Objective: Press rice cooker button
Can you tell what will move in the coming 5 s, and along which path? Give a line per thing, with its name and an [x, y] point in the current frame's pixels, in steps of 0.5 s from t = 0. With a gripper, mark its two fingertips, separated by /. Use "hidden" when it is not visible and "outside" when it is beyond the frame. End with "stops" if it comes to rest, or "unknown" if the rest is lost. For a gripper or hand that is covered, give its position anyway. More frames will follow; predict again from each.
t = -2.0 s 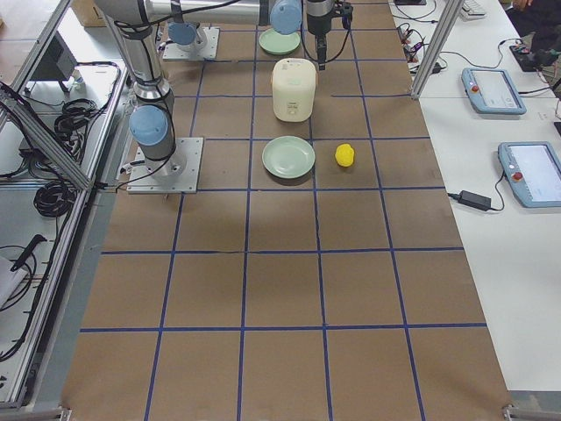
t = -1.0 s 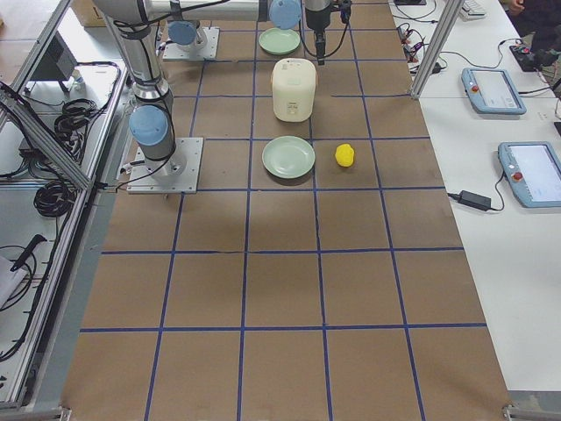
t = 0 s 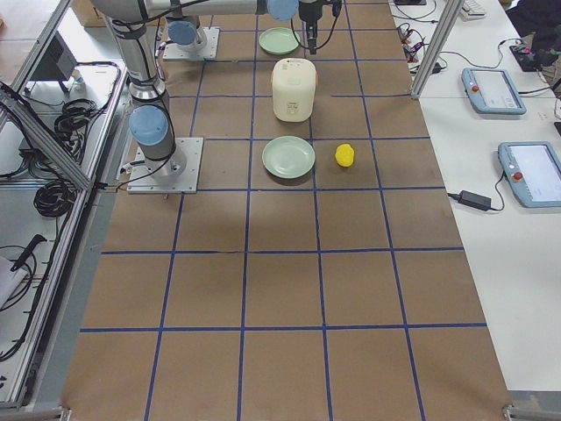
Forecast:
robot's right gripper: [313, 47]/[313, 54] [310, 56]/[310, 59] [309, 59]/[309, 60] [307, 58]/[307, 59] [305, 61]/[305, 62] [303, 72]/[303, 73] [300, 77]/[300, 79] stops

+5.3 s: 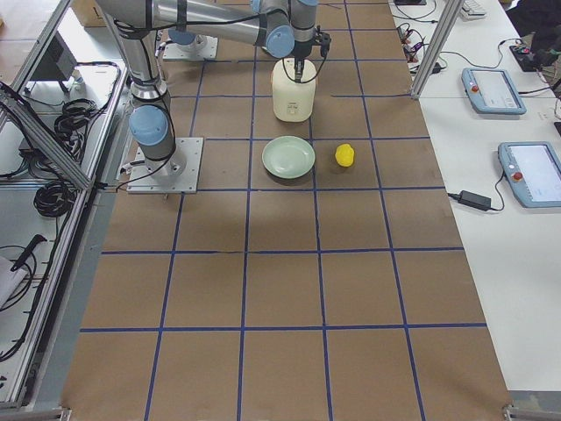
cream rice cooker lid: [294, 74] [294, 74] [294, 74] [294, 74] [294, 74] [294, 72] [295, 59] [296, 47] [296, 41] stops
robot's right gripper: [297, 80]/[297, 82] [297, 81]/[297, 82] [296, 80]/[296, 82] [296, 80]/[296, 82] [295, 81]/[295, 82] [294, 82]/[294, 84] [300, 66]/[300, 69] [316, 47]/[316, 61] [333, 64]/[334, 82] [328, 55]/[329, 74] [321, 47]/[322, 65]

